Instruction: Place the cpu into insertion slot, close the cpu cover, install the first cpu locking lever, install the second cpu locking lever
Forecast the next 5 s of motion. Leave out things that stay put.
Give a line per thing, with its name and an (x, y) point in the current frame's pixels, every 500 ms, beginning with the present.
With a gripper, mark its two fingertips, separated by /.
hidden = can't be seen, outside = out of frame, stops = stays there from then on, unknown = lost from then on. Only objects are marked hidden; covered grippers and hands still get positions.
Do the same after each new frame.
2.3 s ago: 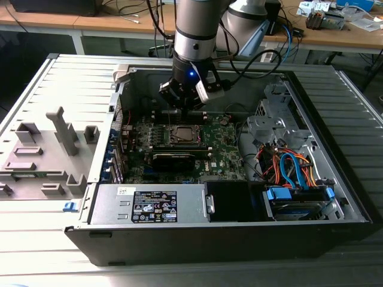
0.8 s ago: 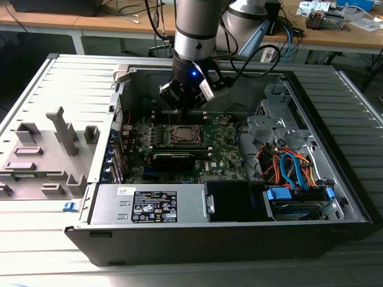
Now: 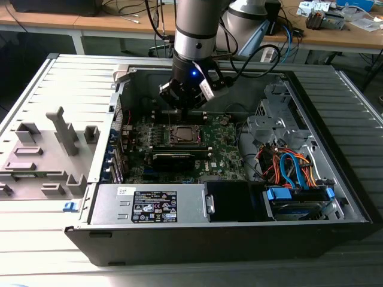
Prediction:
gripper: (183, 119)/(183, 119) (183, 119)/(183, 119) (183, 119)/(183, 119) (183, 119)/(183, 119) (183, 118)/(183, 118) (183, 118)/(183, 118) (183, 118)/(182, 118) (181, 118)/(180, 118) (178, 118)/(177, 118) (175, 118)/(175, 118) (174, 118)/(174, 118)

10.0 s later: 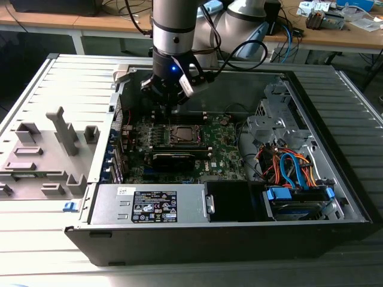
gripper: (168, 116)/(168, 116) (168, 116)/(167, 116) (167, 116)/(167, 116) (166, 115)/(166, 115) (165, 113)/(165, 113) (164, 111)/(164, 111) (164, 109)/(164, 109) (166, 109)/(165, 109) (167, 108)/(167, 108) stops

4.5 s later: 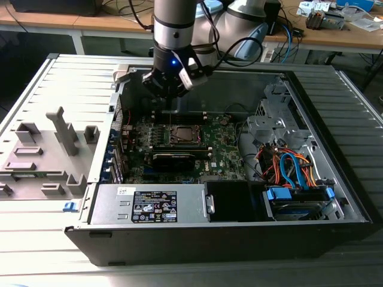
metal cpu locking lever: (171, 118) (177, 119) (181, 120) stops
gripper: (168, 108)/(168, 108) (169, 108)/(169, 108) (170, 109)/(170, 109) (171, 109)/(171, 109) (172, 109)/(172, 109) (172, 109)/(172, 109) (175, 110)/(174, 110) (178, 110)/(178, 110) stops

